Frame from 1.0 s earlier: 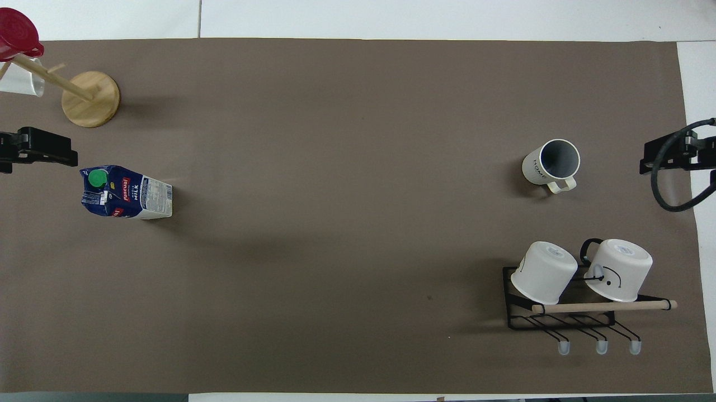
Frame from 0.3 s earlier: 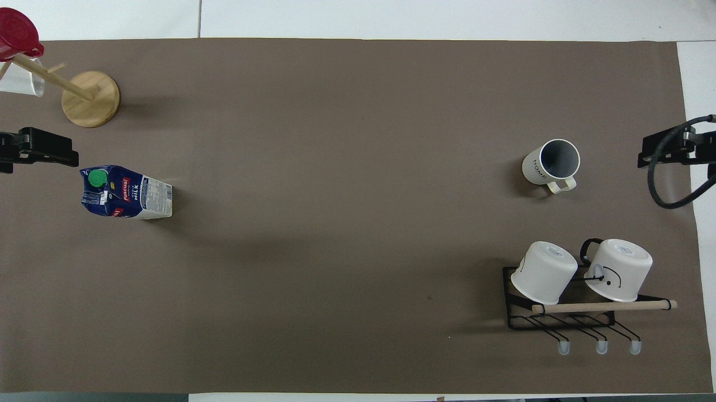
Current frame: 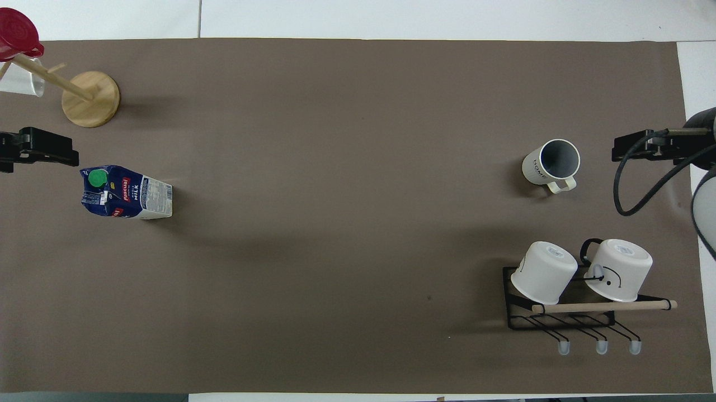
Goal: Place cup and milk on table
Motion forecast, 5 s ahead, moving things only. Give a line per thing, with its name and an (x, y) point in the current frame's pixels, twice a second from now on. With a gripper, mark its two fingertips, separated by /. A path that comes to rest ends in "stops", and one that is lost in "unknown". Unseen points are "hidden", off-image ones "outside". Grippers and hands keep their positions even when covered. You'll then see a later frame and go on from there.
white mug with dark interior: (552, 164) (552, 164) (552, 164) (541, 158) (489, 153) (428, 164) (401, 177) (390, 182) stops
blue milk carton: (126, 193) (126, 193) (126, 193) (126, 193) (126, 193) (125, 187) (127, 176) (207, 173) (300, 173) (330, 175) (335, 175)
robot's left gripper: (71, 158)/(9, 164) (86, 158)/(28, 163) (114, 171)/(63, 175) (120, 178)/(72, 183) (120, 182)/(83, 186) (97, 170)/(75, 171) (86, 160)/(62, 160) (205, 158)/(182, 159) (302, 158)/(281, 161) (337, 166)/(317, 168) (344, 165)/(324, 168)
robot's right gripper: (675, 157)/(616, 154) (627, 140)/(583, 144) (590, 153)/(557, 158) (565, 156)/(563, 156) (506, 142)/(504, 142) (428, 165)/(426, 165) (408, 176)/(406, 177) (424, 169)/(403, 174) (537, 127)/(486, 127) (652, 138)/(591, 130) (705, 166)/(639, 152)

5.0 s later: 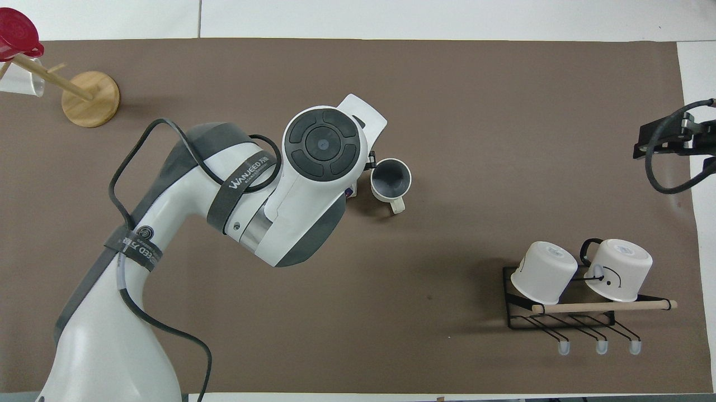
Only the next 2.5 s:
robot's left gripper: (344, 165)/(324, 168) (345, 169)/(324, 172) (346, 154)/(297, 163) (242, 136)/(189, 150) (132, 144)/(74, 150) (61, 155)/outside

